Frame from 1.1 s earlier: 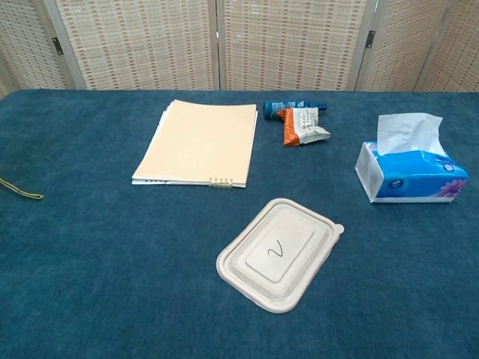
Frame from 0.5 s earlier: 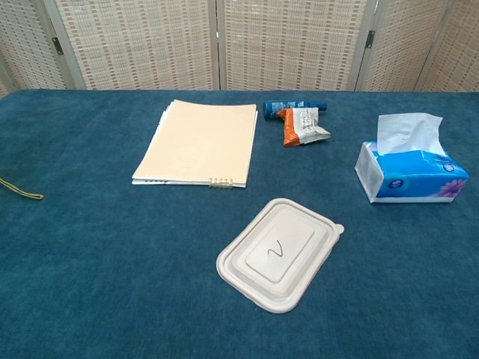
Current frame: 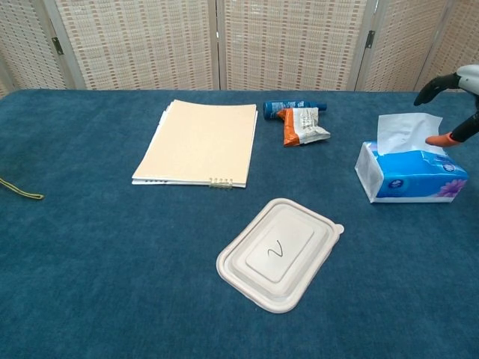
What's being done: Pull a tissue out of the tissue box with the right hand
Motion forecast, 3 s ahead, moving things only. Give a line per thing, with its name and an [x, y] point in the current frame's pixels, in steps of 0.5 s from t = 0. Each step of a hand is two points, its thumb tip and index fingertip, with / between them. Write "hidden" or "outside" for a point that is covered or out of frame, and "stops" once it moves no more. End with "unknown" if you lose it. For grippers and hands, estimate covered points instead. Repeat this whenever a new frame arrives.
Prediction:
white tissue: [409, 135] [410, 135] [420, 133] [428, 104] [443, 69] [457, 159] [454, 193]
right robot hand: [427, 141]/[416, 104] [410, 148]/[411, 118] [417, 134]/[420, 123] [428, 92]/[433, 80] [469, 31]/[474, 22] outside outside

